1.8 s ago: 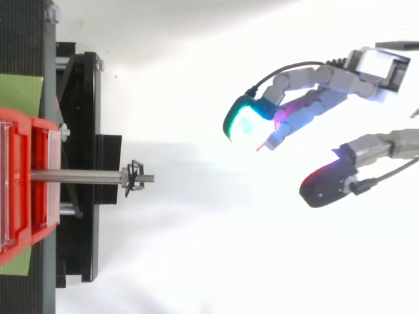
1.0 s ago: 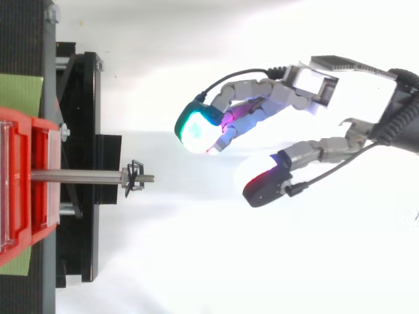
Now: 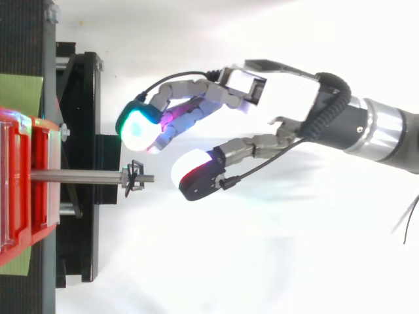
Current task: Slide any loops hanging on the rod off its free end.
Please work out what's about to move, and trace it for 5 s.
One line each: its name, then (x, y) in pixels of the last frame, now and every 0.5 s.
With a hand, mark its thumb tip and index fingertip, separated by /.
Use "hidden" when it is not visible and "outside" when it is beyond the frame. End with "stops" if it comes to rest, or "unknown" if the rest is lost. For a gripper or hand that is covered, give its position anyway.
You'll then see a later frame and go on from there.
five-fingered robot hand: (176, 181)/(136, 147) (161, 186)/(127, 156) (159, 197)/(123, 163) (156, 208)/(122, 171) (147, 210)/(117, 181) (136, 209)/(107, 190) (146, 229)/(104, 195) (150, 237)/(106, 201) (149, 227)/(111, 201) (150, 219)/(111, 196) (151, 224)/(111, 200)

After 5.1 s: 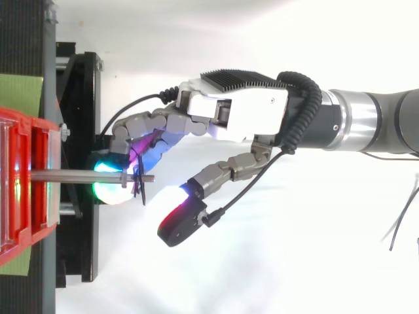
black rectangular loop: (137, 182) (136, 182) (137, 182) (136, 183) (135, 186) (136, 188) (141, 187) (143, 186) (189, 188) (210, 186) (211, 182)
black rectangular loop: (142, 180) (142, 179) (142, 179) (141, 180) (141, 182) (142, 185) (149, 188) (152, 187) (200, 192) (219, 189) (219, 176)
five-fingered robot hand: (152, 225)/(111, 201) (149, 218)/(113, 195) (149, 216)/(115, 193) (149, 215)/(115, 196) (145, 207)/(114, 200) (142, 203)/(117, 204) (152, 203)/(127, 207) (155, 200)/(132, 205) (189, 206)/(165, 205) (210, 205)/(187, 200) (215, 202)/(196, 196)

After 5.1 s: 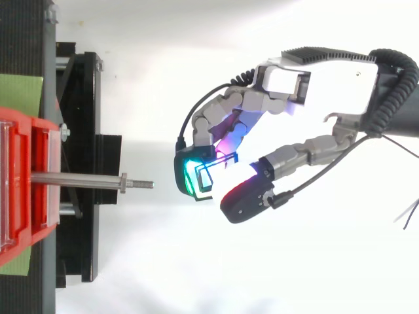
black rectangular loop: (211, 181) (206, 179) (203, 180) (200, 185) (204, 191) (206, 177) (208, 175) (210, 174) (212, 179) (212, 175) (210, 171)
black rectangular loop: (219, 172) (223, 175) (221, 174) (220, 180) (225, 184) (227, 172) (229, 171) (232, 170) (233, 175) (235, 172) (233, 165)
five-fingered robot hand: (216, 201)/(199, 195) (215, 202)/(198, 191) (211, 200)/(199, 194) (209, 206)/(197, 197) (215, 210)/(203, 193) (212, 184)/(208, 184) (215, 179)/(211, 184) (218, 174)/(214, 184) (216, 182)/(214, 188) (215, 172)/(211, 187) (217, 173)/(211, 181)

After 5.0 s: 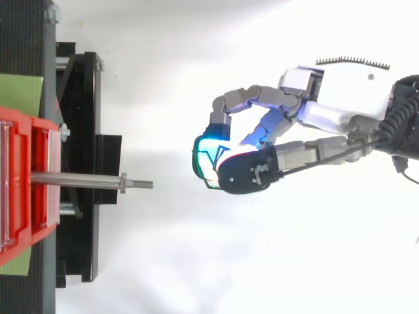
black rectangular loop: (209, 170) (221, 177) (230, 182) (240, 189) (246, 185) (250, 184) (254, 186) (255, 187) (246, 188) (241, 200) (245, 212)
black rectangular loop: (232, 164) (246, 171) (254, 177) (260, 179) (267, 176) (270, 174) (272, 173) (272, 172) (263, 175) (261, 181) (264, 203)
five-fingered robot hand: (216, 172)/(210, 181) (233, 179)/(223, 183) (235, 172)/(231, 187) (243, 184)/(235, 186) (246, 181)/(246, 187) (247, 180)/(251, 188) (249, 188)/(247, 188) (249, 193)/(244, 189) (244, 185)/(244, 190) (241, 205)/(241, 201) (240, 207)/(245, 216)

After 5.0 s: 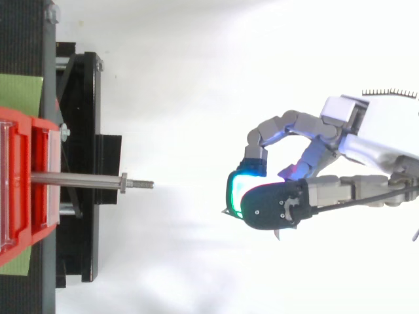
black rectangular loop: (245, 212) (243, 227) (259, 213) (276, 199) (225, 185) (205, 180) stops
black rectangular loop: (264, 203) (263, 224) (293, 218) (312, 207) (315, 201) (315, 198) (313, 197) (312, 195) (313, 198) (316, 202) (317, 203)
five-fingered robot hand: (240, 207)/(245, 216) (240, 231)/(241, 232) (258, 187)/(254, 232) (280, 192)/(268, 213) (280, 183)/(271, 205) (281, 185)/(274, 202) (282, 194)/(276, 202) (283, 204)/(278, 202) (283, 198)/(278, 202) (282, 187)/(278, 201) (280, 190)/(278, 201)

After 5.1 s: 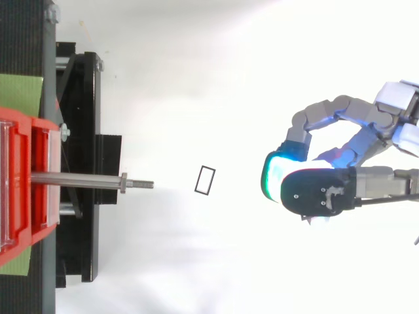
black rectangular loop: (317, 203) (281, 186) (245, 170) (209, 153) stops
five-fingered robot hand: (280, 191)/(278, 201) (276, 190)/(274, 197) (272, 189)/(269, 193) (268, 188)/(264, 189) (253, 205)/(242, 199) (249, 210)/(236, 200) stops

